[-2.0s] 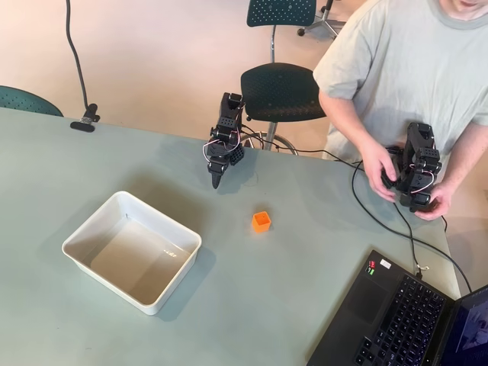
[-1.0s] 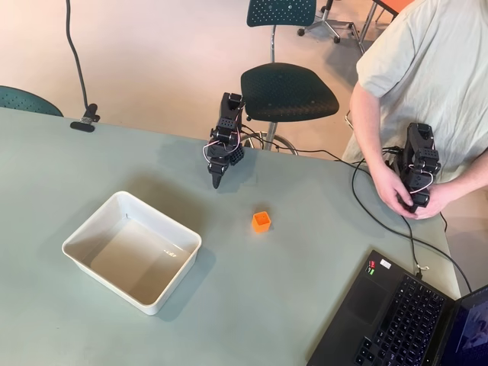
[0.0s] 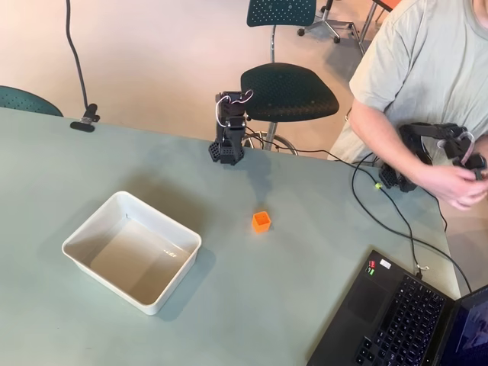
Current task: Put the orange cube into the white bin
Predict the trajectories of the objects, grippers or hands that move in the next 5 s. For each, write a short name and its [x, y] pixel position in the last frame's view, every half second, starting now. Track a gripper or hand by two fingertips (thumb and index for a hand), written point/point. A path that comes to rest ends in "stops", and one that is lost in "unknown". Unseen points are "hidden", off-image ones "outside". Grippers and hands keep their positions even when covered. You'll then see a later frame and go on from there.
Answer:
black robot gripper: [236, 155]/[236, 153] [256, 195]/[255, 191] [263, 204]/[255, 194] [265, 220]/[255, 206] [266, 234]/[257, 216] [268, 234]/[262, 217] [267, 235]/[261, 217] [266, 236]/[260, 218] [264, 236]/[259, 218] [263, 232]/[260, 218] [262, 230]/[260, 218]
human hand on the left: [476, 177]/[486, 188] [475, 213]/[483, 220] [480, 220]/[486, 230] [483, 238]/[486, 248] [483, 247]/[486, 257] [480, 249]/[486, 259] [481, 250]/[486, 259] [482, 250]/[486, 260] [482, 250]/[486, 259] [481, 247]/[486, 256] [480, 247]/[486, 254]
human hand on the right: [467, 160]/[460, 172] [456, 189]/[446, 197] [451, 199]/[438, 200] [455, 212]/[441, 210] [455, 221]/[441, 214] [454, 223]/[439, 215] [454, 223]/[440, 215] [455, 223]/[441, 216] stops

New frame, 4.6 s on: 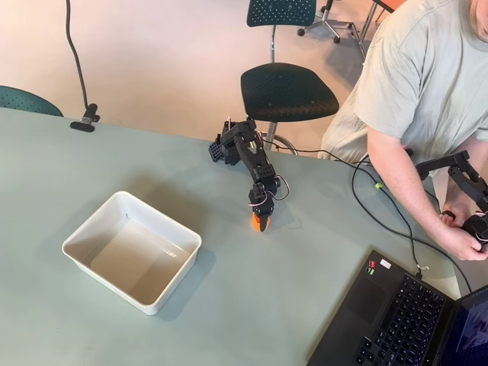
orange cube: [261, 221] [261, 221] [259, 221] [243, 221] [207, 214] [160, 215] [139, 248] [137, 279] stops
black robot gripper: [262, 232]/[260, 218] [262, 230]/[260, 218] [259, 229]/[258, 219] [243, 228]/[243, 219] [204, 218]/[207, 212] [155, 215]/[161, 211] [135, 226]/[142, 224] [148, 197]/[156, 203] [181, 128]/[187, 141] [198, 127]/[204, 137] [194, 157]/[200, 164]
human hand on the left: [480, 247]/[486, 255] [480, 247]/[486, 254] [477, 247]/[483, 254] [475, 238]/[484, 248] [463, 225]/[476, 238] [431, 228]/[448, 244] [417, 235]/[435, 255] [436, 205]/[452, 223] [474, 137]/[480, 146] [442, 148]/[458, 156] [425, 172]/[441, 181]
human hand on the right: [457, 222]/[443, 217] [458, 222]/[443, 217] [457, 223]/[442, 218] [458, 214]/[445, 214] [453, 207]/[442, 214] [437, 226]/[424, 233] [429, 243]/[416, 248] [436, 217]/[420, 223] [450, 162]/[431, 172] [436, 169]/[418, 178] [431, 185]/[415, 194]

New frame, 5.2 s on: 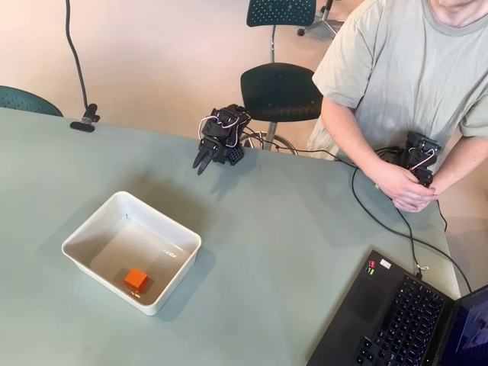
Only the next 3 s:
black robot gripper: [193, 169]/[198, 175] [192, 176]/[199, 179] [193, 182]/[200, 182] [196, 185]/[201, 183] stops
human hand on the left: [419, 181]/[435, 191] [413, 189]/[429, 200] [408, 193]/[423, 205] [406, 195]/[420, 210] [395, 188]/[407, 203] [379, 174]/[389, 188] [367, 163]/[374, 175]
human hand on the right: [429, 191]/[413, 201] [424, 196]/[409, 204] [421, 199]/[406, 207] [415, 202]/[404, 209] [418, 202]/[409, 209] [429, 198]/[421, 208] [438, 195]/[430, 207]

